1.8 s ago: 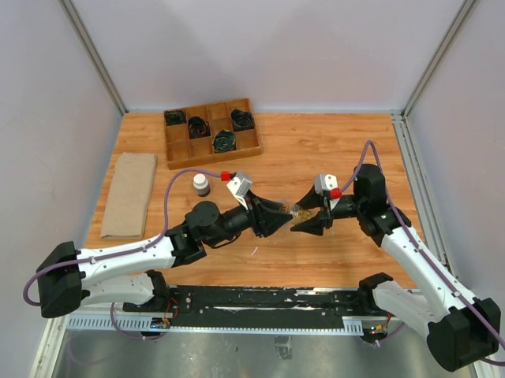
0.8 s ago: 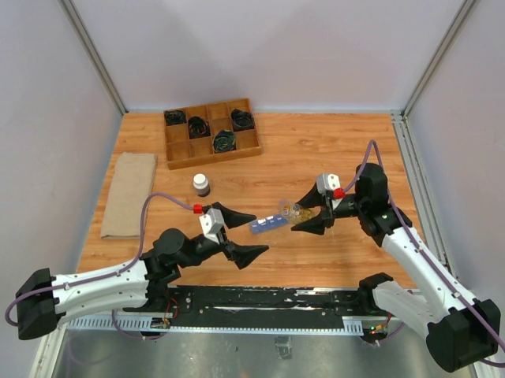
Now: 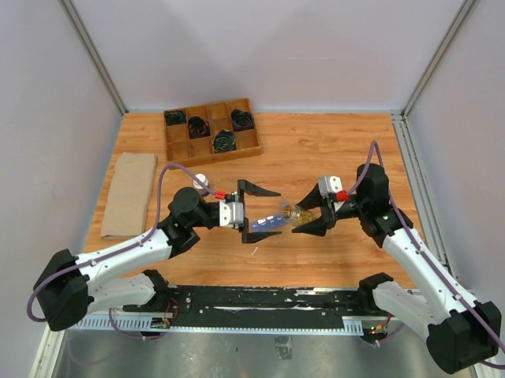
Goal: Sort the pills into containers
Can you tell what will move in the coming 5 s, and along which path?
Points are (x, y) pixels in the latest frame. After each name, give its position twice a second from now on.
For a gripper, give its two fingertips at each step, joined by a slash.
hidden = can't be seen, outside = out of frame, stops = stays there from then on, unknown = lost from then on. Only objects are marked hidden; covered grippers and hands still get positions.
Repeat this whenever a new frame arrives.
robot's left gripper: (280, 195)/(282, 231) (288, 199)/(287, 226) (291, 204)/(289, 224) (290, 206)/(289, 221) (287, 206)/(293, 215) (283, 200)/(296, 216) (268, 204)/(282, 232) (279, 196)/(281, 233) (292, 200)/(289, 230) (292, 202)/(291, 220) (290, 204)/(291, 217)

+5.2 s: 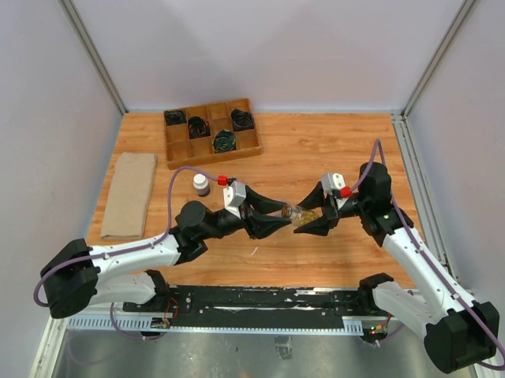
clear pill bottle with yellow pills: (301, 217) (300, 212) (300, 211) (300, 210) (300, 210) (305, 204) (333, 171) (357, 138) (355, 134) (345, 144) (332, 165)
clear bottle cap: (287, 212) (278, 206) (260, 196) hidden hidden hidden hidden hidden hidden hidden hidden
robot's left gripper: (288, 208)/(291, 220) (281, 204)/(286, 212) (247, 194)/(256, 197) (206, 216)/(217, 215) (198, 219)/(209, 217) (195, 215)/(212, 211) (214, 207)/(228, 207) (224, 208)/(237, 211) (231, 208)/(242, 213) (238, 212)/(244, 224) (253, 216)/(254, 239)
robot's right gripper: (294, 227)/(291, 210) (293, 223)/(291, 206) (293, 223)/(292, 206) (293, 221)/(292, 204) (293, 221)/(292, 204) (294, 220)/(293, 203) (319, 148)/(327, 136) (339, 139)/(345, 123) (338, 141)/(343, 122) (334, 138)/(344, 123) (320, 186)/(325, 165)

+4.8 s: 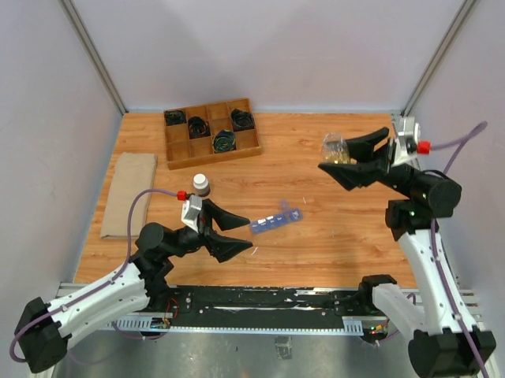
clear pill bottle with yellow pills: (335, 151) (325, 196) (328, 204) (329, 204) (328, 203) (327, 203) (327, 203) (326, 202) (326, 202) (325, 194) (354, 153)
robot's left gripper: (249, 221)/(252, 241) (280, 197)/(285, 214) (301, 191)/(324, 195) (306, 196)/(329, 198) (310, 197)/(329, 199) (313, 199)/(328, 200) (312, 200)/(327, 201) (311, 199)/(326, 200) (311, 198)/(326, 199) (291, 203)/(313, 212) (245, 208)/(261, 235)
robot's right gripper: (320, 161)/(325, 143) (311, 205)/(315, 187) (311, 211)/(315, 192) (311, 211)/(315, 192) (310, 211)/(314, 192) (310, 211)/(313, 192) (310, 211)/(313, 193) (309, 211)/(313, 192) (309, 211)/(312, 192) (310, 206)/(315, 188) (331, 159)/(335, 139)

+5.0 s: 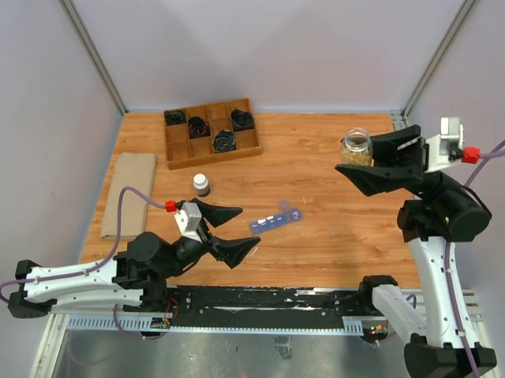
clear pill bottle with yellow pills: (357, 149) (329, 170) (310, 207) (308, 210) (306, 212) (304, 212) (302, 210) stops
robot's left gripper: (243, 209)/(260, 236) (237, 206)/(259, 231) (228, 197)/(252, 215) (225, 203)/(249, 219) (223, 200)/(247, 215) stops
robot's right gripper: (336, 158)/(340, 136) (314, 182)/(317, 162) (300, 219)/(299, 202) (304, 221)/(301, 206) (304, 225)/(300, 210) (305, 223)/(301, 210) (305, 221)/(302, 207) stops

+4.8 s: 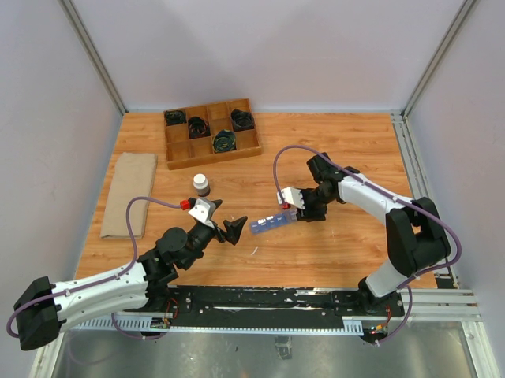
robot's left gripper: (222, 200)/(246, 215) (222, 200)/(246, 215) (222, 200)/(246, 215) (221, 200)/(246, 215) (221, 200)/(246, 215) (221, 200)/(246, 215) (221, 200)/(246, 215) (221, 200)/(246, 215) (221, 200)/(245, 214) (221, 211)/(243, 220) (197, 204)/(221, 201)
robot's right gripper: (307, 220)/(304, 206) (307, 220)/(304, 206) (307, 219)/(304, 205) (307, 219)/(304, 205) (307, 220)/(304, 206) (307, 220)/(304, 207) (307, 221)/(304, 207) (307, 220)/(304, 207) (302, 220)/(300, 206) (291, 211)/(290, 195) (285, 210)/(286, 193)

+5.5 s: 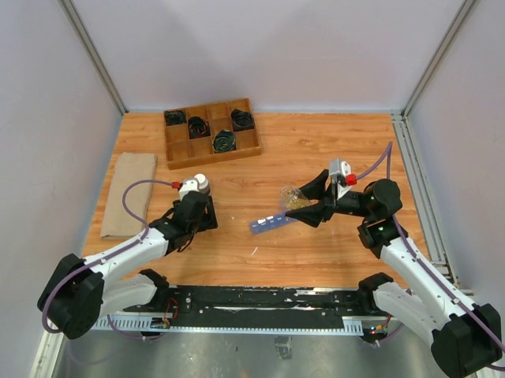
clear pill bottle with yellow pills: (295, 199) (295, 198) (294, 198) (295, 198) (296, 200) (296, 201) (290, 206) (284, 212) (280, 214) stops
clear bottle cap: hidden hidden hidden hidden hidden (244, 213) (250, 211) (254, 209) (258, 209) (262, 211) (265, 212)
robot's left gripper: (194, 219)/(214, 216) (198, 218)/(210, 216) (197, 219)/(212, 217) (199, 219)/(211, 218) (216, 213)/(226, 212) (244, 210)/(246, 212) (252, 206)/(252, 209) (254, 202)/(255, 204) (260, 206)/(261, 207) (262, 208)/(264, 210) (264, 208)/(267, 210)
robot's right gripper: (286, 210)/(287, 194) (285, 209)/(286, 194) (285, 209)/(286, 193) (285, 208)/(287, 193) (285, 209)/(286, 194) (288, 212)/(290, 195) (282, 219)/(282, 201) (275, 224)/(275, 207) stops

